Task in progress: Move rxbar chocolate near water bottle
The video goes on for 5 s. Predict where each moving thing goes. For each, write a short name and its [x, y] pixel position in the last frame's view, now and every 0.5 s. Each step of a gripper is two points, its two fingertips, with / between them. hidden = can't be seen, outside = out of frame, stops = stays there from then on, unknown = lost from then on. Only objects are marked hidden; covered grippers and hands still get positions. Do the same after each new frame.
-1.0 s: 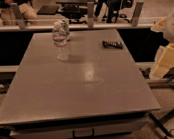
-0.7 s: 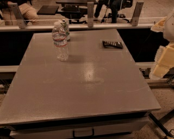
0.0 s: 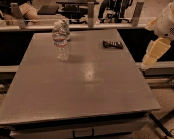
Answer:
black chocolate RXBAR: [113, 45] [113, 45] [113, 45] [113, 45] [113, 45] [113, 45] [112, 46] [110, 46] [107, 44] [99, 43] [92, 47]
robot gripper: [144, 67]/[146, 28] [136, 62]/[139, 29] [128, 56]/[132, 31] [121, 52]/[125, 32] [116, 52]/[121, 33] [112, 52]/[117, 34] [111, 50]/[114, 39] [109, 48]/[110, 43] [105, 46]/[106, 43] [98, 45]/[98, 41] [91, 47]/[91, 44]

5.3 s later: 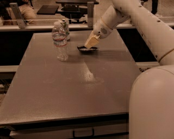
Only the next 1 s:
black chocolate RXBAR: [88, 49] [86, 52] [84, 55]
robot gripper: [87, 48]/[86, 45] [84, 52]/[84, 48] [82, 57]/[82, 49]

